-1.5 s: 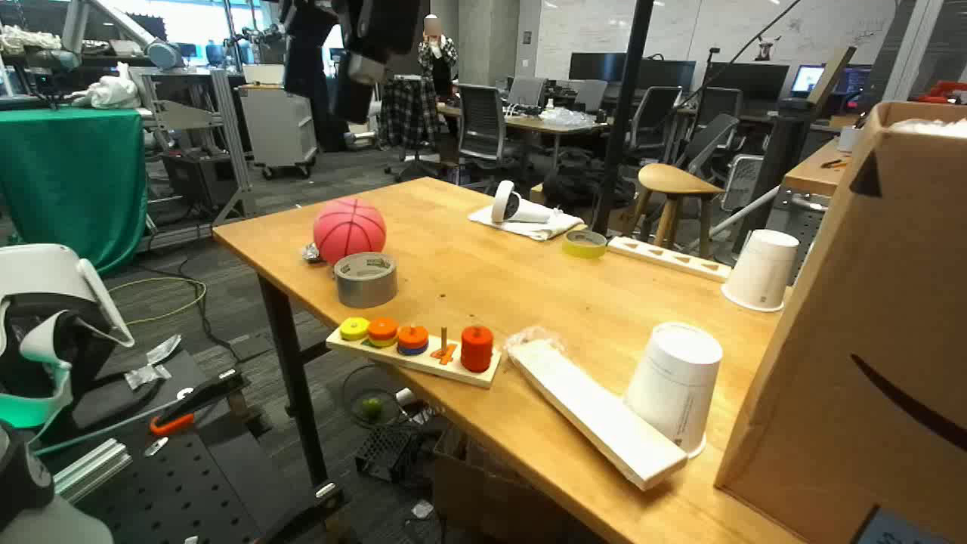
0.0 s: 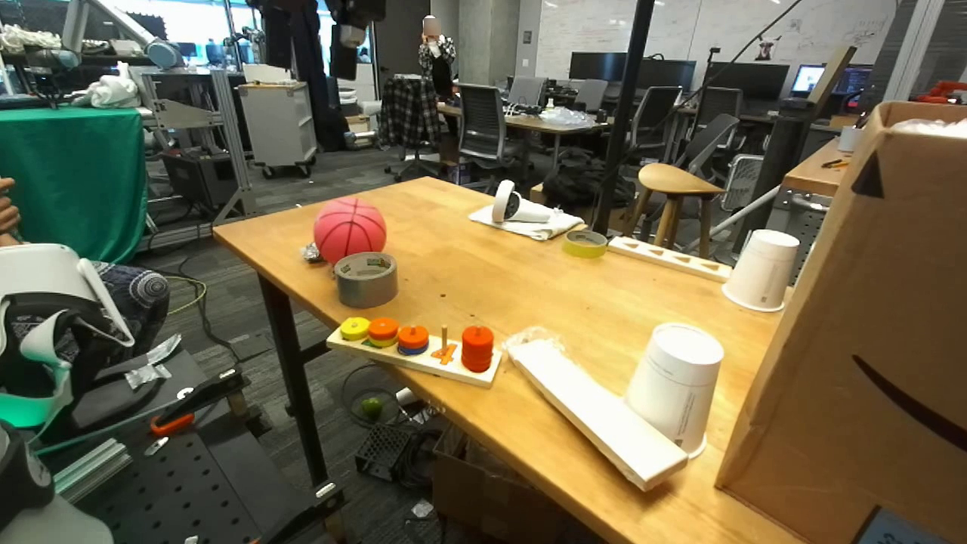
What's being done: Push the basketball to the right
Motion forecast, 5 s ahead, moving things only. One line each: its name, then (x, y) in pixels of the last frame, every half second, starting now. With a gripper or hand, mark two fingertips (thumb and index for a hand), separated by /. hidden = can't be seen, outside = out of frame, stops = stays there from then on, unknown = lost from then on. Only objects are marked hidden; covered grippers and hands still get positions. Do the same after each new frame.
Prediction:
pink basketball: (349, 234) (349, 234) (349, 234) (349, 234) (349, 234) (349, 234) (350, 235) (351, 235) (391, 239) (459, 258) (502, 286)
human hand: (5, 198)/(15, 181) (43, 225)/(55, 214) (80, 251)/(94, 246) (106, 269)/(121, 267) outside outside outside (3, 103)/(18, 121) (2, 133)/(22, 143) (13, 180)/(45, 181) (21, 213)/(63, 215)
gripper: (344, 78)/(283, 69) (311, 87)/(251, 71) (251, 119)/(190, 88) (262, 157)/(204, 123) (278, 184)/(225, 152) (260, 205)/(208, 173) (258, 216)/(206, 188) (284, 216)/(232, 194) (366, 224)/(317, 207) (485, 149)/(425, 153) (435, 86)/(372, 97)

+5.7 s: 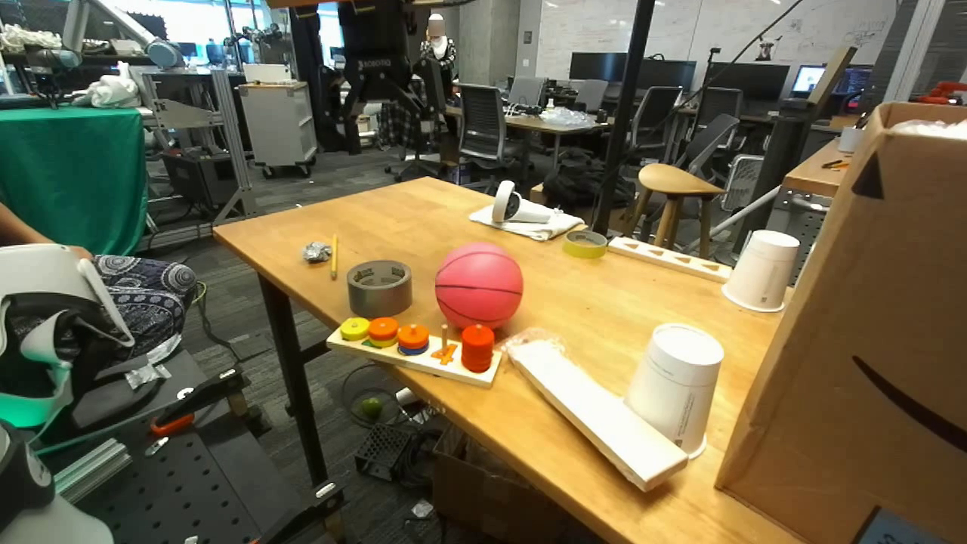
pink basketball: (479, 287) (463, 287) (447, 287) (441, 288) (439, 289) (445, 287) (460, 282) (475, 278) (471, 277) (457, 278) (447, 278)
gripper: (421, 155)/(359, 157) (376, 221)/(319, 199) (355, 239)/(299, 209) (354, 266)/(299, 232) (368, 270)/(312, 238) (405, 265)/(348, 235) (465, 221)/(406, 204) (496, 186)/(434, 187) (396, 232)/(335, 211) (333, 215)/(273, 181) (367, 223)/(304, 199)

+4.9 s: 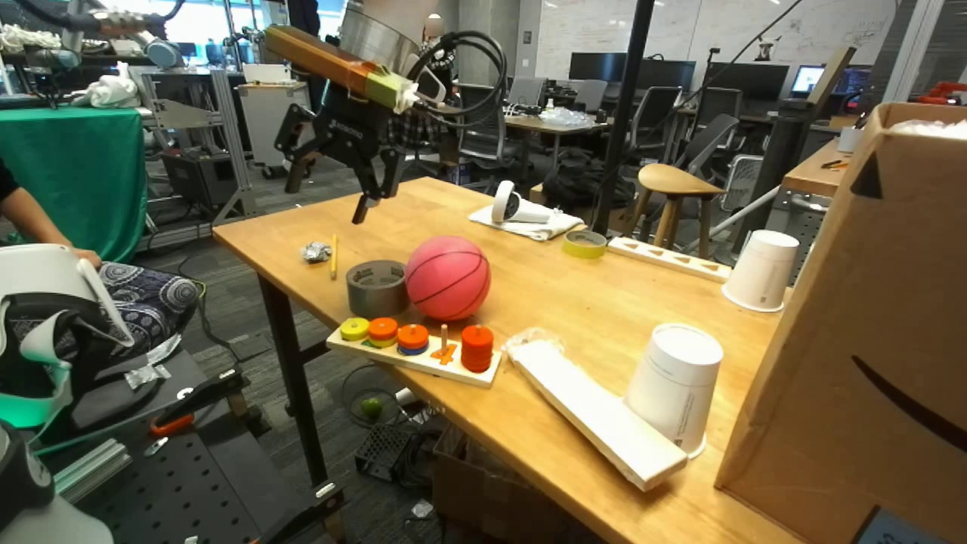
pink basketball: (447, 278) (446, 278) (444, 284) (444, 284) (444, 284) (444, 284) (454, 284) (528, 287) (593, 295) (663, 307) (681, 302)
gripper: (356, 223)/(294, 196) (376, 223)/(308, 210) (355, 217)/(284, 222) (352, 218)/(281, 222) (364, 238)/(297, 232) (369, 253)/(307, 241) (400, 273)/(341, 258) (514, 177)/(449, 182) (503, 130)/(436, 146) (444, 185)/(378, 192) (415, 196)/(349, 198)

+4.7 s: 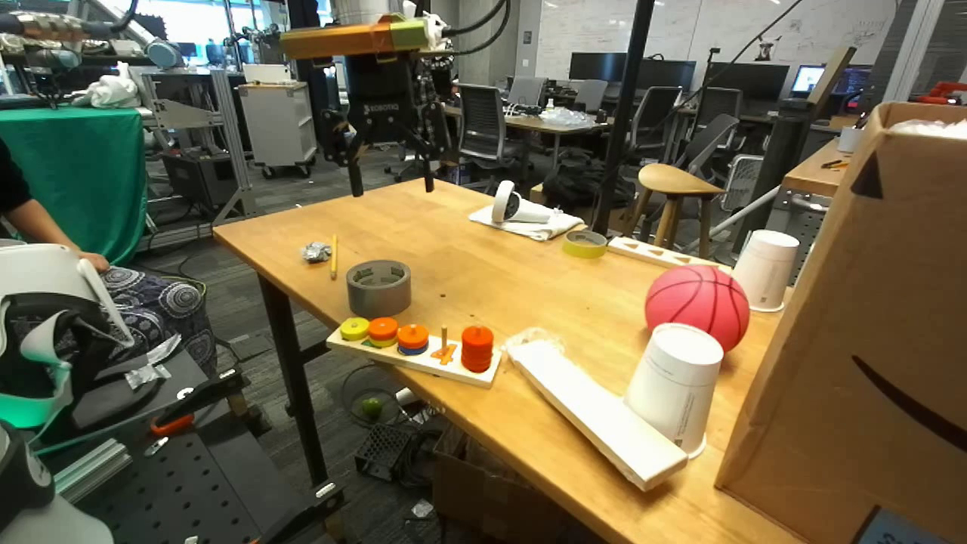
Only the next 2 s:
pink basketball: (697, 313) (668, 293) (679, 299) (693, 307) (706, 314)
gripper: (429, 191)/(363, 196) (411, 197)/(345, 198) stops

